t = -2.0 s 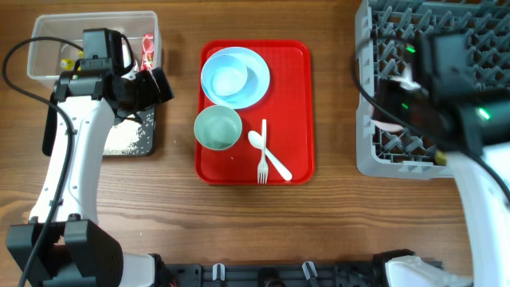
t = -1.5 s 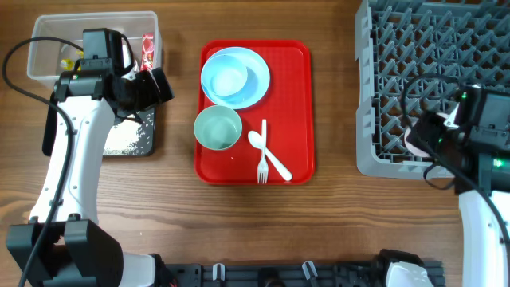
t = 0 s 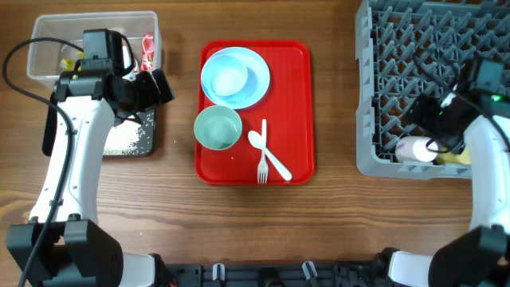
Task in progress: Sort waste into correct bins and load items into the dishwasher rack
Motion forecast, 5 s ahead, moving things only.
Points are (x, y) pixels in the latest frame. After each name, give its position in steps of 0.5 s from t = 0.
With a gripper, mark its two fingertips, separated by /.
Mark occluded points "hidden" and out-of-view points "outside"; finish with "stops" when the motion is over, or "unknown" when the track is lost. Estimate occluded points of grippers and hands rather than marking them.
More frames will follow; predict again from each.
light blue bowl: (224, 76) (224, 76) (224, 76) (224, 76) (224, 76) (232, 83) (309, 44) (385, 21) (409, 16) (421, 15) (417, 15)
robot's right gripper: (409, 114)/(442, 134) (319, 68)/(355, 68) (240, 71)/(269, 70) (234, 73)/(254, 76) (239, 79)/(250, 81) (250, 87)/(250, 87) (323, 44)/(324, 44) (439, 15)/(440, 15) (435, 7)/(436, 7) stops

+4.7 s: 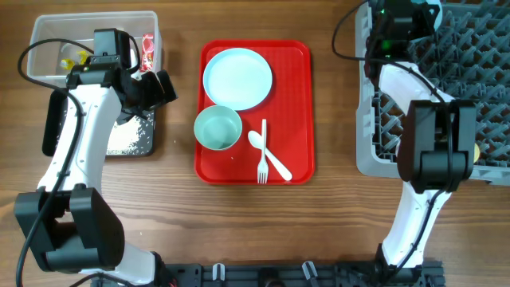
pale pink cup: (417, 149) (417, 149) hidden hidden (428, 155) (428, 155) (428, 155) (428, 155) (428, 155) (428, 155) hidden
light blue bowl: (422, 15) (414, 15) (401, 23) (389, 34) (384, 37) stops
pale green bowl: (218, 128) (218, 128) (218, 128) (218, 128) (218, 128) (218, 128) (218, 128) (218, 128) (218, 128) (217, 123) (284, 83)
yellow cup: (457, 151) (459, 151) (464, 152) stops
robot's right gripper: (437, 8)/(438, 8) (432, 6)/(432, 6) (404, 13)/(417, 9) (382, 16)/(407, 7) outside (362, 25)/(390, 10) (298, 58)/(330, 46) (258, 71)/(279, 73) (228, 117)/(243, 117) (240, 121)/(240, 121) (301, 82)/(301, 83)

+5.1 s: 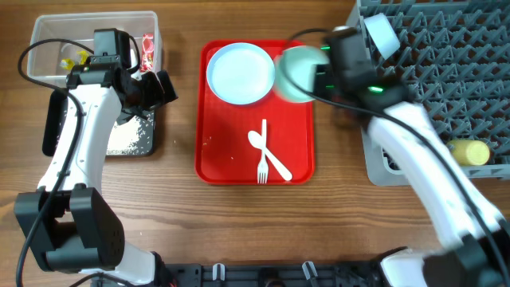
pale green bowl: (301, 73) (366, 69) (431, 65) (432, 67) (425, 65) (414, 71) (399, 88) (390, 99) stops
robot's right gripper: (336, 75)/(336, 75) (433, 73)/(433, 73) (443, 63)/(443, 63) (442, 64)/(442, 64) (435, 62)/(435, 62) (418, 65)/(418, 65) (380, 78)/(390, 70) (362, 80)/(382, 68) (284, 69)/(308, 59) (258, 80)/(277, 74) (257, 93)/(270, 91)

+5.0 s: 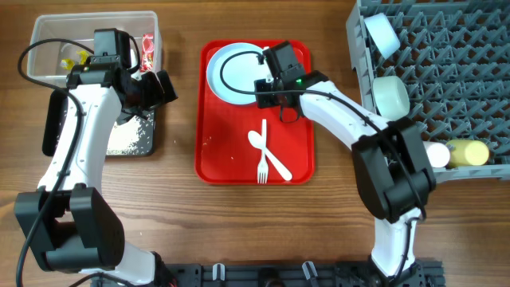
light blue plate: (241, 73) (241, 73) (238, 88) (252, 87) (298, 54) (448, 8) (451, 16) (431, 21) (415, 22) (427, 14) (420, 33)
robot's right gripper: (257, 93)/(270, 91) (260, 92)/(269, 92) (266, 91)/(273, 91) (269, 90)/(269, 90) (345, 43)/(346, 43) outside outside (476, 3)/(477, 3) (470, 2)/(470, 2) (476, 7)/(477, 7) (453, 18)/(473, 13)

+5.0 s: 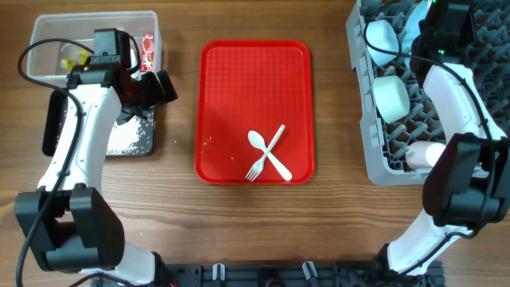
light blue plate: (420, 33) (421, 32) (427, 33) (431, 34) stops
white plastic fork: (265, 154) (265, 154) (265, 154) (265, 154) (265, 154) (265, 154) (273, 153) (296, 133) (378, 120) (473, 131) (503, 138)
white plastic spoon: (269, 155) (269, 155) (269, 155) (269, 155) (269, 155) (269, 155) (269, 155) (275, 151) stops
robot's right gripper: (453, 18)/(473, 13) (431, 20)/(478, 18) (394, 28)/(446, 27) (284, 110)/(320, 97) (261, 139)/(283, 137) (262, 143)/(280, 143) (270, 138)/(272, 138) (286, 127)/(287, 127) (388, 76)/(389, 76) outside outside

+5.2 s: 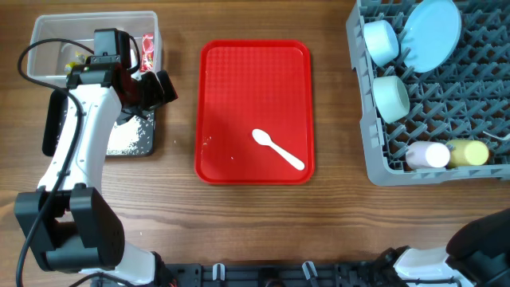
white plastic fork: (502, 137) (488, 112) (458, 124) (460, 130) (460, 130) (460, 130) (460, 130) (460, 130) (460, 130) (460, 130) hidden
white plastic spoon: (277, 149) (277, 149) (277, 149) (277, 149) (277, 149) (277, 149) (277, 149) (278, 148) (280, 145) (307, 122) (347, 95)
robot's right gripper: outside outside (503, 91)/outside (495, 66)/outside (321, 87)/(350, 84) (275, 148)/(298, 137) (273, 157)/(290, 147) (279, 150)/(283, 148) (279, 155)/(282, 153) (291, 119)/(295, 117) (412, 79)/(416, 83)

